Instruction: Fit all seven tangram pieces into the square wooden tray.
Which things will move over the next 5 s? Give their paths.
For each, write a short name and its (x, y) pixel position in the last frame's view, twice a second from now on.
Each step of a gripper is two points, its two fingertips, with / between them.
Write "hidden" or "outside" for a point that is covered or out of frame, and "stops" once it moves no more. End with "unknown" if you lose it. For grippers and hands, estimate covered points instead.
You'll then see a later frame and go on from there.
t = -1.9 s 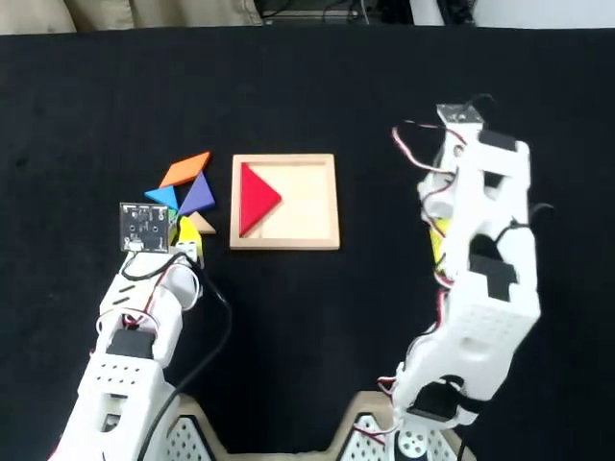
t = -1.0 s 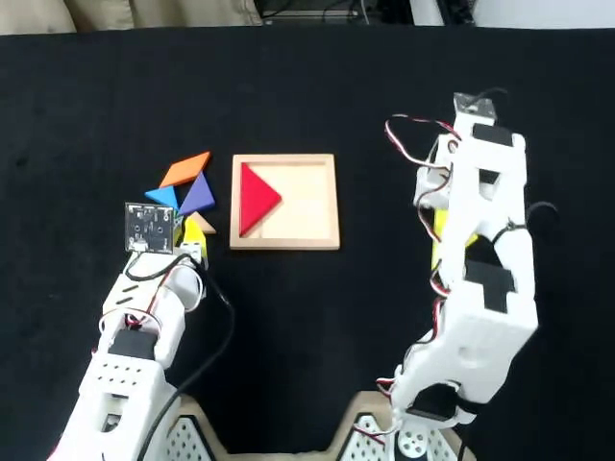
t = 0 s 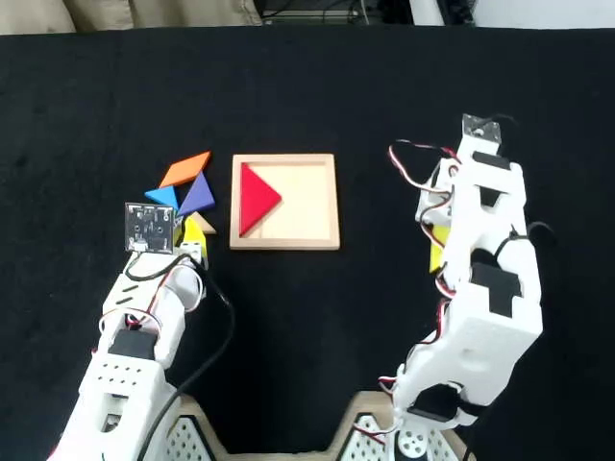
right gripper: (431, 227)/(466, 231) (430, 221)/(464, 226) (430, 207)/(461, 206) (430, 222)/(463, 222) (431, 225)/(462, 223) (431, 226)/(462, 225) (431, 221)/(461, 219) (430, 214)/(459, 212) (428, 218)/(458, 214) stops

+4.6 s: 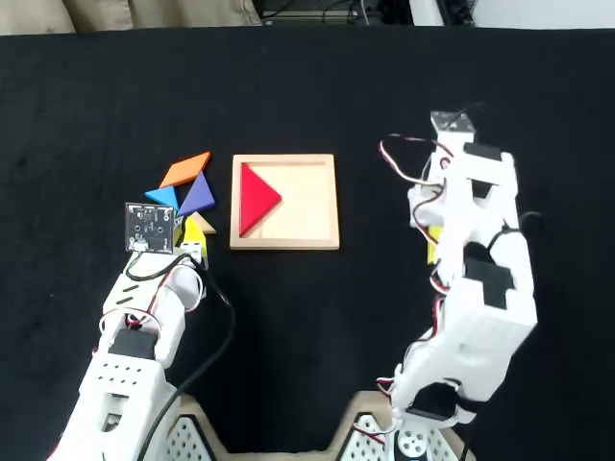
large yellow triangle: (444, 227) (444, 227) (444, 227) (428, 215) (407, 201) (363, 196) (298, 209) (292, 216) (288, 218) stops
left gripper: (188, 217)/(176, 221) (190, 217)/(178, 221) (192, 218)/(179, 222) (191, 218)/(178, 222) (189, 217)/(177, 221) (183, 217)/(170, 221) (171, 216)/(159, 220) stops
right gripper: (427, 223)/(457, 217) (428, 222)/(458, 217) (428, 221)/(458, 217) (413, 212)/(441, 205) (394, 201)/(420, 189) (356, 203)/(371, 183) (303, 223)/(298, 195) (298, 230)/(292, 202) (292, 234)/(287, 204) (303, 225)/(296, 199) (312, 214)/(306, 192)

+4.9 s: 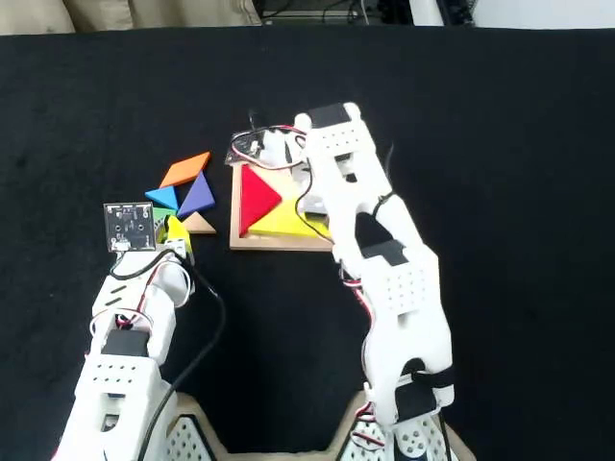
left gripper: (171, 216)/(159, 220) (173, 216)/(161, 220) (175, 216)/(163, 220) (176, 216)/(163, 220) (181, 216)/(169, 220) (190, 218)/(178, 221) (180, 217)/(168, 219) (179, 206)/(165, 204) (170, 166)/(152, 156) (172, 173)/(151, 156) (184, 183)/(170, 159)
right gripper: (314, 215)/(307, 193) (303, 208)/(305, 189) (292, 200)/(304, 186) (283, 191)/(299, 177) (283, 158)/(302, 145) (307, 127)/(328, 115) (348, 160)/(367, 153) (365, 198)/(380, 195) (363, 212)/(377, 210) stops

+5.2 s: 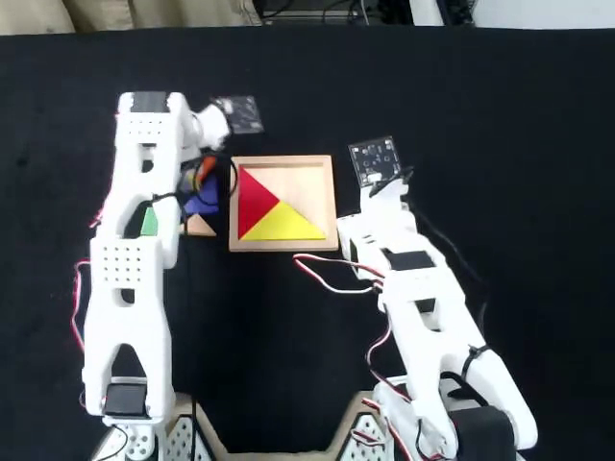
orange parallelogram: (193, 173) hidden hidden hidden hidden (183, 159) (194, 156) (195, 156) (195, 156) (195, 156) (186, 160)
left gripper: (189, 186)/(180, 159) (184, 183)/(175, 158) (179, 179)/(171, 157) (175, 176)/(166, 156) (173, 173)/(162, 156) (172, 169)/(158, 156) (168, 142)/(150, 127) (190, 148)/(159, 131) (208, 153)/(172, 144) (215, 158)/(180, 151) (209, 156)/(174, 149)

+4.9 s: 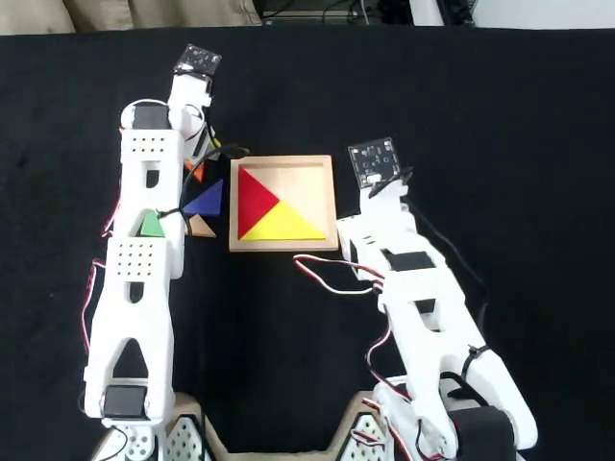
orange parallelogram: (195, 156) (150, 176) (104, 196) (77, 208) stops
small blue triangle: hidden hidden hidden hidden hidden hidden hidden hidden (25, 172) (47, 199) (51, 206)
green square: (159, 223) (156, 227) (153, 231) stops
left gripper: (215, 158)/(180, 152) (185, 144)/(152, 137) (154, 129)/(124, 122) (135, 120)/(108, 113) outside outside outside (38, 182)/(8, 185) (22, 162)/(0, 167) (45, 185)/(14, 188) (52, 184)/(21, 182)

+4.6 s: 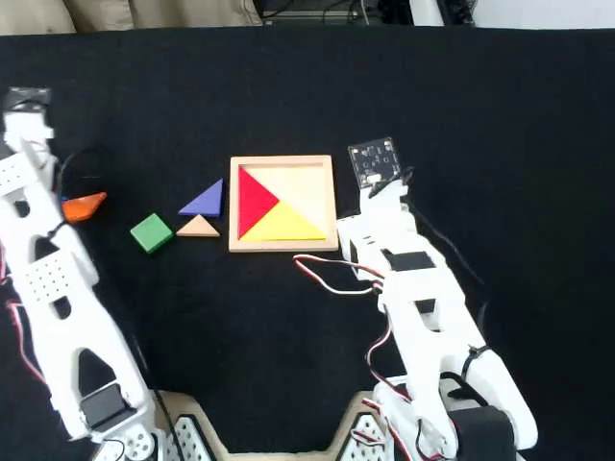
orange parallelogram: (76, 208) (76, 208) (76, 208) (76, 208) (76, 208) (76, 208) (78, 209) (100, 215) (123, 202) (188, 190) (292, 199)
left gripper: (49, 189)/(17, 192) (53, 183)/(21, 180) (57, 176)/(26, 167) (62, 177)/(33, 163) (77, 209)/(51, 187) (89, 232)/(68, 205) (91, 225)/(74, 199) (109, 228)/(98, 204) (139, 205)/(126, 184) (209, 186)/(188, 174) (305, 195)/(282, 197)
right gripper: (362, 216)/(376, 213) (362, 216)/(376, 213) (362, 216)/(376, 213) (362, 216)/(376, 213) (362, 216)/(376, 213) (362, 216)/(376, 213) (361, 218)/(374, 214) (359, 219)/(373, 215) (359, 219)/(373, 215) (389, 216)/(402, 215) (438, 210)/(451, 213)

